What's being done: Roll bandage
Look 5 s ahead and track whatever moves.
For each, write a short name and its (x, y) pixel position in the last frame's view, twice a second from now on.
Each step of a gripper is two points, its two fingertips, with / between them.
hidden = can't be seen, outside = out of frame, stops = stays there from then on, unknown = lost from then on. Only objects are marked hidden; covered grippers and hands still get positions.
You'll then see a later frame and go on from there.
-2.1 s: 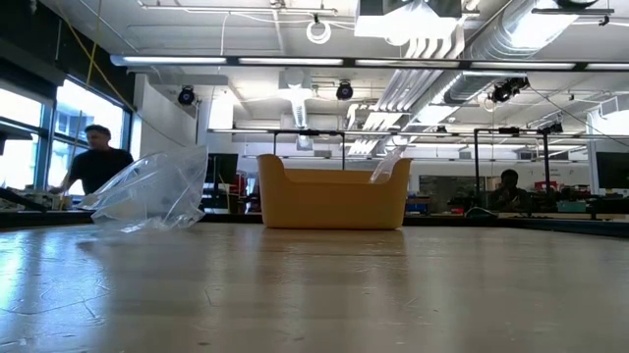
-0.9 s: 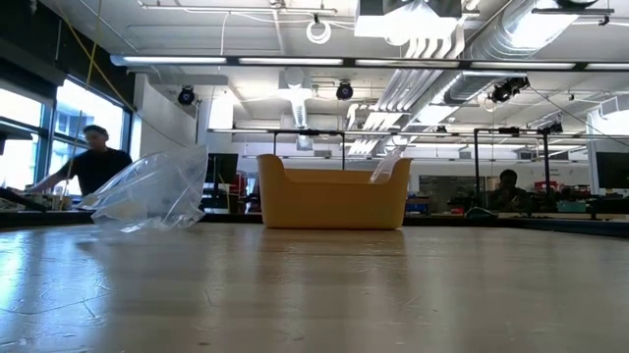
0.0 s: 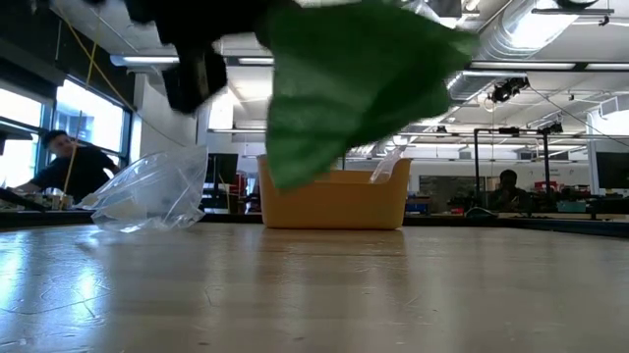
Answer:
green bandage: (356, 80) (385, 170) (381, 224) (373, 200) (364, 176) (359, 155) (365, 145) (373, 142) (400, 127) (421, 101) (403, 78)
robot's left gripper: (301, 15)/(302, 12) (352, 142)/(353, 140) (335, 200)/(336, 198) (325, 215)/(328, 211) (297, 234)/(292, 228) (297, 230)/(292, 228) (299, 256)/(299, 256) (295, 259)/(295, 259) (322, 242)/(322, 242) (365, 143)/(365, 143) outside
robot's right gripper: outside (565, 87)/(477, 77) (393, 246)/(369, 223) (404, 274)/(402, 273) (382, 74)/(382, 75) (358, 41)/(358, 41) outside outside outside outside (457, 60)/(444, 64)

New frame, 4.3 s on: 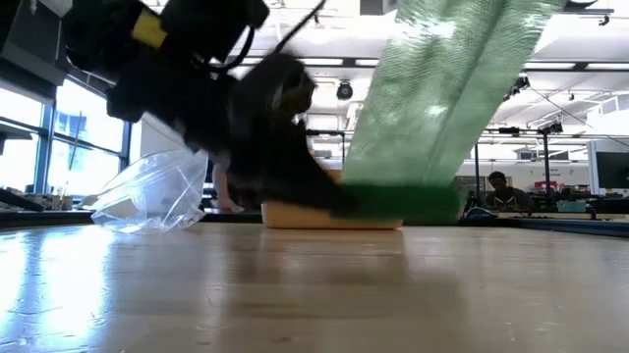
green bandage: (429, 110) (410, 87) (392, 64) (374, 41) (375, 29) (375, 22) hidden (366, 12) (359, 7) (334, 3) hidden
robot's left gripper: (347, 216)/(347, 216) (348, 6)/(348, 6) outside outside outside outside outside outside outside outside outside
robot's right gripper: outside (502, 59)/(501, 59) outside outside outside outside outside outside outside outside outside

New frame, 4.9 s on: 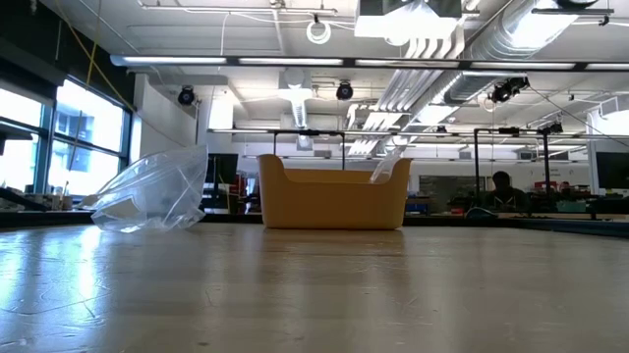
green bandage: hidden hidden hidden hidden hidden hidden hidden (374, 12) (324, 161) (339, 178) (356, 169)
robot's left gripper: outside outside outside outside outside outside outside outside (291, 147)/(292, 145) (322, 170)/(322, 168) (321, 164)/(321, 162)
robot's right gripper: outside outside outside outside outside outside outside outside (506, 124)/(487, 136) (349, 210)/(341, 182) (347, 145)/(347, 143)

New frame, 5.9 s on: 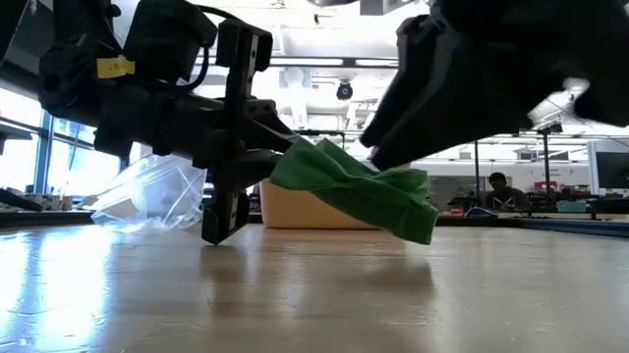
green bandage: (359, 189) (393, 192) (427, 195) (441, 147) (429, 49) hidden hidden hidden hidden hidden hidden
robot's left gripper: (317, 202)/(318, 199) (319, 195)/(320, 193) (293, 201)/(293, 180) (313, 179)/(310, 163) (302, 8)/outside outside outside outside outside outside outside
robot's right gripper: (373, 168)/(363, 150) (351, 190)/(351, 184) (413, 180)/(413, 180) (400, 107)/(400, 107) outside outside outside outside outside outside outside

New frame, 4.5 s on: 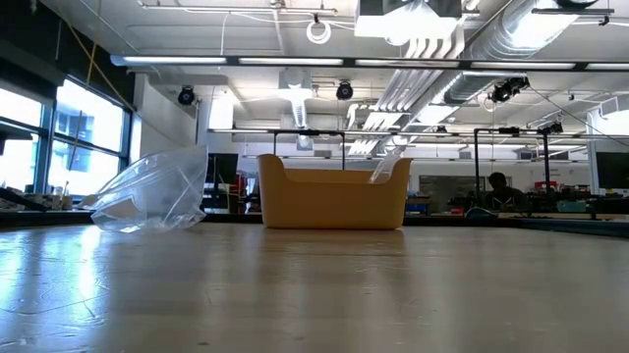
green bandage: hidden hidden hidden hidden hidden hidden hidden hidden hidden (432, 3) (424, 72)

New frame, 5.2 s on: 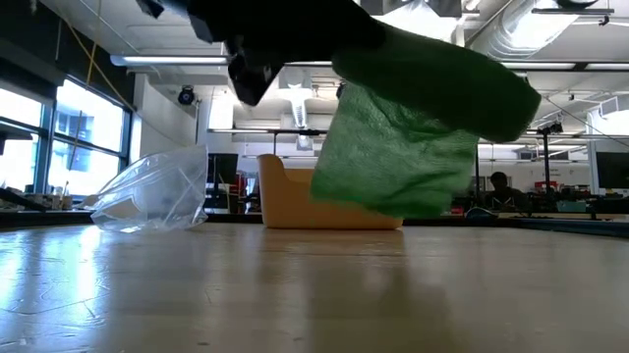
green bandage: (418, 118) (407, 139) (416, 133) (407, 86) (387, 73) (397, 163) (373, 200) (337, 187) (335, 173) (348, 160) (370, 147)
robot's left gripper: (382, 44)/(382, 43) (379, 49)/(380, 48) (385, 32)/(387, 23) outside outside (357, 99)/(358, 98) (326, 153)/(326, 152) (311, 103)/(311, 102) (311, 103)/(311, 103) (236, 157)/(237, 139) (132, 129)/(135, 130)
robot's right gripper: outside (422, 70)/(401, 79) (401, 117)/(396, 118) outside/(380, 15) outside (432, 43)/(420, 55) (463, 66)/(446, 73) (376, 88)/(363, 90) (341, 173)/(332, 155) (415, 209)/(408, 210) (384, 162)/(380, 162)

